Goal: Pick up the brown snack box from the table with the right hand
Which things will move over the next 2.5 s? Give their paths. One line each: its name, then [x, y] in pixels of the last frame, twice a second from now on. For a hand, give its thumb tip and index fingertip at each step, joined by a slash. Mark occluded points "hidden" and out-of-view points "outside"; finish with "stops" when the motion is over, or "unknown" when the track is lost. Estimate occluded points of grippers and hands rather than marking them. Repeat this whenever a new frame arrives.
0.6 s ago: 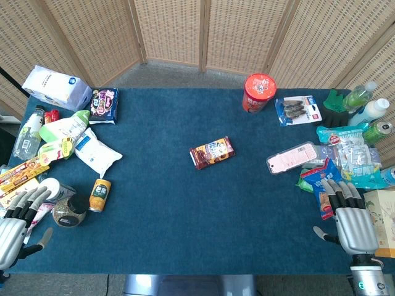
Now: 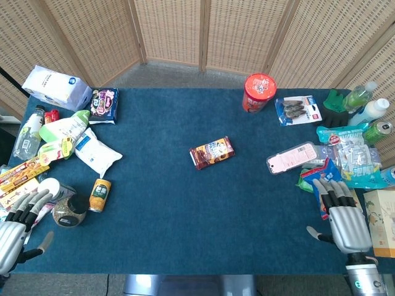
brown snack box: [212, 153] [212, 153] [212, 153] [212, 154] [213, 158] [214, 161]
left hand: [52, 232]/[51, 195] [52, 236]/[51, 198] [49, 235]/[48, 197] [45, 236]/[43, 198] [45, 237]/[43, 199] [49, 237]/[48, 200]
right hand: [307, 228]/[314, 180] [251, 205]/[241, 158] [221, 178]/[206, 138] [214, 171]/[200, 139] [214, 170]/[204, 144] [213, 172]/[206, 146]

